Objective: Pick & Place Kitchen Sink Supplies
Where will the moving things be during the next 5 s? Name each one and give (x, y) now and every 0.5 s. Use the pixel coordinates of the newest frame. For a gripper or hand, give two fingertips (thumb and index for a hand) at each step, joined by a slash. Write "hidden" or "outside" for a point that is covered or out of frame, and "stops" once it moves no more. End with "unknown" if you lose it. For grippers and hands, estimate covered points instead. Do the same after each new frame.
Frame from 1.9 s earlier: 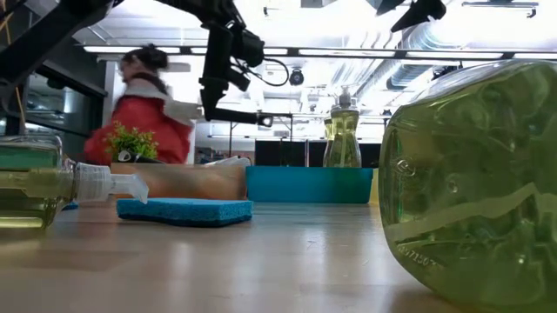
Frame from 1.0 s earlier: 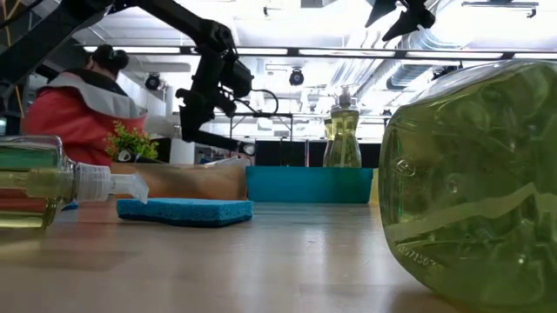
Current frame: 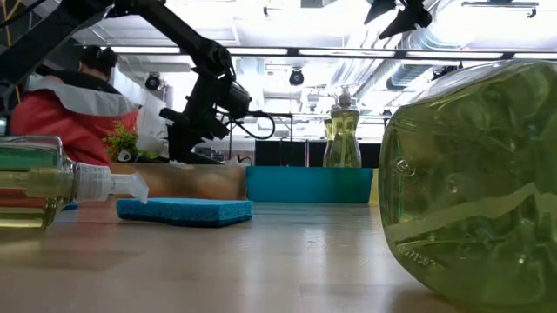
robot's left gripper: (177, 161)/(171, 160) (179, 161)/(171, 161) (175, 156)/(166, 154) (206, 126)/(201, 126) (218, 104)/(217, 102) (222, 87)/(223, 78) (188, 48)/(195, 30) (71, 46)/(75, 18) outside outside outside
robot's right gripper: (363, 26)/(379, 39) (363, 25)/(377, 39) (363, 25)/(378, 40) (368, 26)/(381, 42) (388, 26)/(397, 41) (398, 14)/(403, 34) (401, 12)/(403, 34) (401, 15)/(407, 37) (405, 14)/(408, 37) (406, 7)/(405, 33) (406, 5)/(405, 32)

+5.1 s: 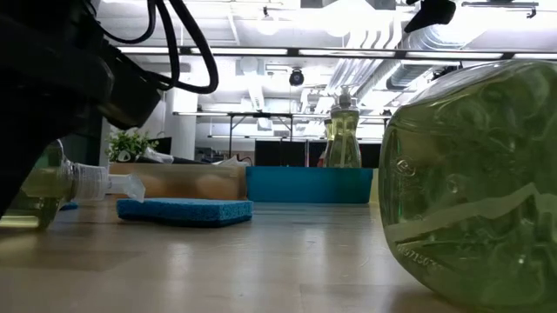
yellow-green soap pump bottle: (33, 183) (34, 183) (59, 132) (152, 110) (245, 89) (281, 105) (278, 123) (287, 143) (286, 148) stops
human hand: outside outside outside outside outside outside outside outside outside (2, 124)/(35, 61) (1, 112)/(39, 42)
robot's left gripper: outside outside (23, 177)/(36, 176) (214, 31)/(237, 18) (270, 58)/(286, 58) (291, 82)/(303, 77) (286, 100)/(294, 93) (296, 119)/(302, 113) (298, 128)/(301, 123) (297, 134)/(300, 130) (293, 135)/(302, 128)
robot's right gripper: (406, 5)/(405, 32) (407, 5)/(405, 32) (407, 5)/(405, 32) (402, 3)/(401, 30) (390, 5)/(395, 27) (389, 19)/(402, 32) (391, 22)/(405, 33) (391, 23)/(404, 33) (392, 24)/(407, 34) (396, 29)/(411, 36) (396, 29)/(411, 37)

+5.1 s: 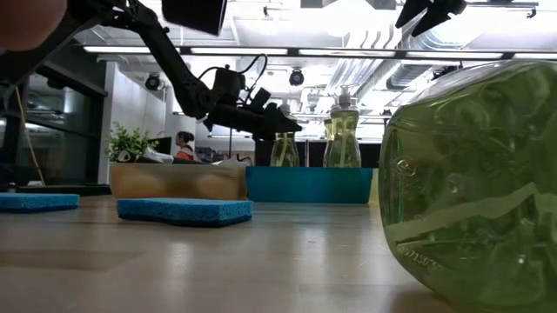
human hand: (0, 109)/(39, 39) (13, 96)/(49, 83) outside outside outside outside outside outside outside outside outside
robot's left gripper: (293, 135)/(302, 128) (299, 125)/(308, 118) (297, 105)/(306, 97) (288, 61)/(297, 50) (267, 35)/(274, 11) (259, 11)/outside (253, 7)/outside (283, 39)/outside (304, 75)/(342, 14) (307, 82)/(342, 25) (309, 86)/(334, 35)
robot's right gripper: (396, 29)/(411, 37) (397, 29)/(412, 37) (396, 29)/(412, 37) (396, 29)/(411, 37) (391, 14)/(398, 31) outside/(385, 25) outside/(402, 16) outside/(445, 35) outside/(466, 38) outside/(477, 53) outside/(532, 83)

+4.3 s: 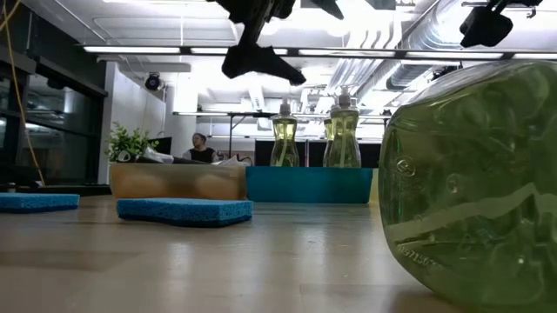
yellow-green soap pump bottle: (489, 184) (489, 184) (489, 184) (489, 184) (489, 184) (489, 185) (487, 186) (487, 174) (487, 116) (487, 57) (461, 71)
robot's left gripper: (307, 79)/(344, 19) (309, 86)/(338, 32) (299, 95)/(323, 47) (294, 96)/(330, 42) (306, 112)/(351, 57) (328, 141)/(377, 74) (324, 144)/(372, 78) (310, 152)/(358, 85) (309, 152)/(358, 86) (335, 133)/(382, 59) (365, 68)/outside
robot's right gripper: outside/(464, 46) outside/(507, 67) outside outside outside outside outside outside outside outside outside/(539, 107)

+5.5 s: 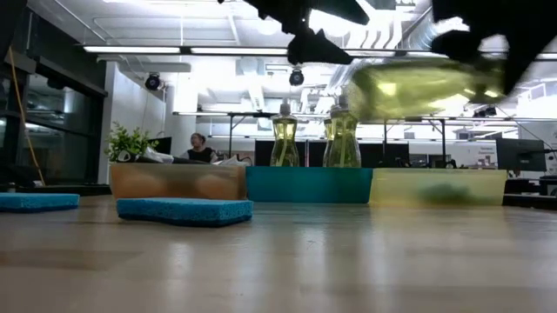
yellow-green soap pump bottle: (435, 89) (391, 73) (372, 69) (361, 63) (361, 63) (362, 41) (364, 13) hidden hidden hidden hidden
robot's left gripper: (353, 60)/(370, 20) (356, 47)/(370, 19) (341, 70)/(356, 59) (338, 77)/(349, 71) (338, 77)/(348, 71) (338, 78)/(349, 72) (374, 22)/(388, 4) outside outside stops
robot's right gripper: (506, 94)/(469, 99) (443, 83)/(424, 87) (419, 70)/(403, 76) (414, 66)/(398, 72) (416, 66)/(399, 72) (409, 20)/(393, 29) outside outside outside outside outside

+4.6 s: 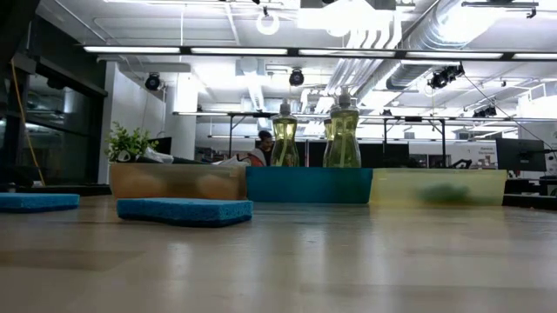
yellow-green soap pump bottle: hidden hidden (378, 3) (355, 28) (308, 71) (290, 106) (283, 126) (281, 133) (281, 138) (281, 142) (280, 145)
robot's left gripper: outside outside outside outside outside (240, 5)/(262, 4) (240, 10)/(260, 8) stops
robot's right gripper: outside outside outside outside (292, 29)/(311, 35) (276, 75)/(297, 76) (269, 85)/(287, 85) (269, 96)/(288, 96) (269, 100)/(286, 100) (266, 108)/(283, 108) (267, 113)/(285, 113)

